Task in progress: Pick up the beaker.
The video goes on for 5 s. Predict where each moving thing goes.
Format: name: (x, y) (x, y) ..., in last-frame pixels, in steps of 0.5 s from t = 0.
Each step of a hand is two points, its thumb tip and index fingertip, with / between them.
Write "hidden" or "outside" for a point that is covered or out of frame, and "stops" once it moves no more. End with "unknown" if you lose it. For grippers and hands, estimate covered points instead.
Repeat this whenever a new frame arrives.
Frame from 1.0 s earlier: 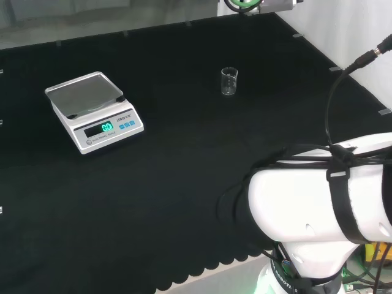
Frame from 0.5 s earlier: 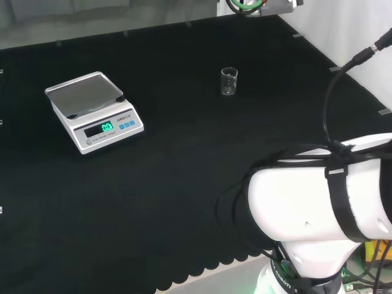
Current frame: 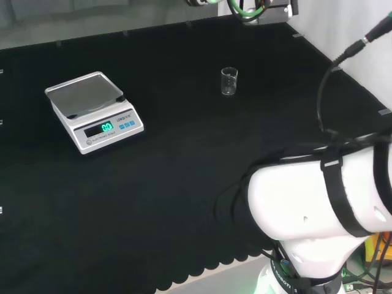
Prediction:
robot hand: (188, 2)/(219, 0) (187, 14)/(219, 0) (189, 20)/(217, 0) (213, 26)/(236, 1) (236, 46)/(255, 24) (229, 57)/(248, 36) (222, 66)/(240, 47) (215, 71)/(233, 53) (212, 76)/(230, 58) (213, 78)/(230, 60) (217, 83)/(230, 65)

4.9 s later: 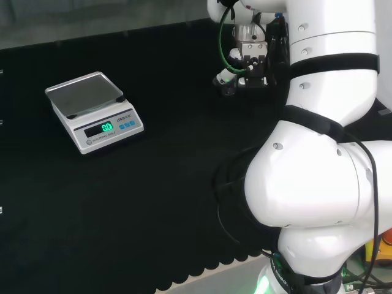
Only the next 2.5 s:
small clear glass beaker: (229, 81) (229, 82) (229, 83) (227, 76) (226, 55) (226, 29)
robot hand: (216, 83)/(230, 64) (219, 85)/(231, 67) (222, 87)/(233, 70) (223, 81)/(232, 64) (223, 61)/(232, 44) (224, 36)/(233, 18)

